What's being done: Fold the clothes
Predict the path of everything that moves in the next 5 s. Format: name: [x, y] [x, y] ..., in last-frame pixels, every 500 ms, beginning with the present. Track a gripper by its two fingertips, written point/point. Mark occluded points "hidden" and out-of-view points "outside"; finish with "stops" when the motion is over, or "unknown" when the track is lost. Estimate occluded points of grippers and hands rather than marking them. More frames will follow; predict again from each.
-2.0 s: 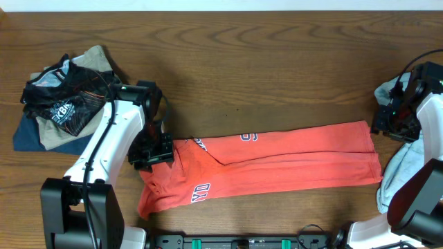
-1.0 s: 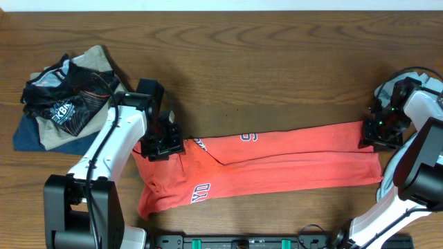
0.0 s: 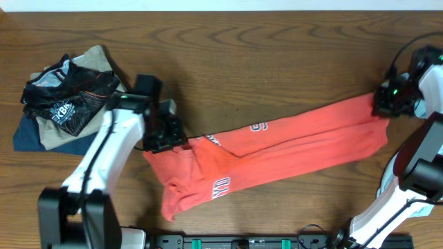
red printed T-shirt: [262, 154] [255, 152] [244, 156] [239, 158] stops
robot's left gripper: [174, 147]/[187, 143] [161, 144]/[175, 139] stops
robot's right gripper: [375, 114]/[375, 114] [344, 106]/[344, 106] [292, 122]/[292, 122] [269, 134]/[274, 133] [300, 132]/[315, 130] [297, 159]/[306, 158] [274, 164]/[277, 163] [287, 145]/[308, 141] [288, 151]/[306, 148] [270, 163]/[279, 161] [267, 156]/[276, 153]

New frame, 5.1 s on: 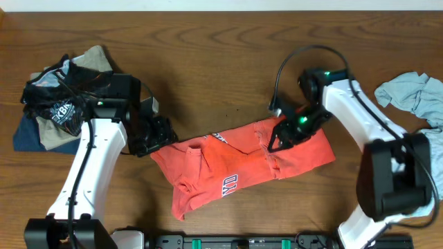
red printed T-shirt: [240, 158] [243, 158] [244, 159] [240, 159] [235, 157] [231, 155] stops
robot's left gripper: [159, 147]/[177, 140] [164, 173]/[183, 165] [175, 177]/[192, 169] [169, 176]/[169, 176] [154, 132]/[155, 132] [233, 143]/[234, 143] [248, 151]/[249, 151] [256, 147]/[273, 145] [194, 125]/[213, 119] [147, 126]/[163, 114] [146, 127]/[163, 116]
robot's right gripper: [270, 149]/[280, 145] [288, 136]/[305, 133] [288, 136]/[305, 133] [298, 134]/[316, 132] [318, 129]/[339, 130] [318, 129]/[339, 130] [316, 129]/[336, 130] [309, 129]/[320, 129] [287, 127]/[297, 125] [239, 129]/[253, 118] [252, 124]/[252, 124]

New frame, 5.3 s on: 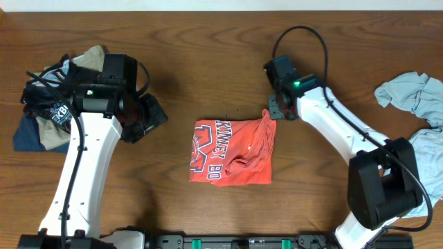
red printed T-shirt: [232, 152] [232, 152] [232, 152] [232, 152] [240, 156] [240, 157] [240, 157] [244, 157] [245, 157] [245, 156] [217, 141]
robot's left gripper: [146, 129]/[163, 118] [146, 129]/[163, 118] [146, 132]/[164, 121] [146, 132]/[164, 121] [145, 133]/[165, 120] [144, 133]/[166, 119] [144, 134]/[166, 120] [144, 134]/[167, 120] [172, 130]/[203, 122] [195, 136]/[222, 133] [224, 145]/[225, 145]
robot's right gripper: [277, 110]/[293, 108] [261, 129]/[275, 127] [230, 165]/[244, 157] [262, 179]/[262, 179] [281, 181]/[292, 178] [260, 152]/[268, 150] [262, 163]/[262, 163] [298, 163]/[304, 163] [306, 158]/[311, 158] [320, 148]/[328, 150] [320, 148]/[328, 150]

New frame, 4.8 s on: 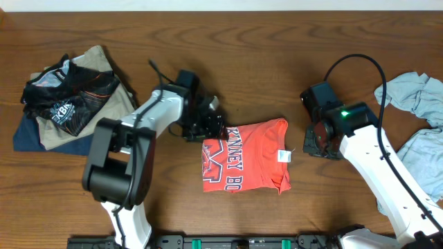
red printed T-shirt: [245, 156] [174, 118] [102, 80] [73, 101] [61, 109] stops
robot's left gripper: [210, 141]/[229, 140] [200, 128]/[202, 128] [75, 67]/[77, 66] [10, 127]/[32, 99] [39, 104]/[62, 76] [147, 93]/[181, 88] [137, 130]/[174, 125] [122, 140]/[161, 138] [118, 173]/[157, 173] [119, 179]/[158, 179] [119, 179]/[158, 179]
robot's right gripper: [319, 148]/[327, 150] [320, 148]/[328, 150] [320, 149]/[328, 150] [320, 149]/[328, 150] [292, 127]/[325, 132] [289, 104]/[323, 108] [320, 126]/[354, 134] [334, 127]/[373, 133] [330, 158]/[368, 165] [330, 161]/[368, 167] [331, 152]/[368, 156]

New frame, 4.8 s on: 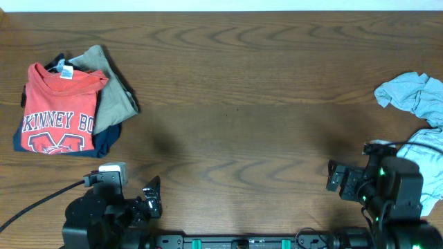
robot's left gripper: [119, 179]/[158, 179] [119, 180]/[158, 179] [119, 179]/[158, 179] [119, 180]/[158, 179] [119, 180]/[158, 179] [119, 180]/[158, 179] [126, 159]/[162, 159] [120, 137]/[157, 138] [120, 141]/[157, 140] stops
robot's right gripper: [331, 162]/[369, 168] [324, 139]/[361, 139] [319, 140]/[356, 137] stops

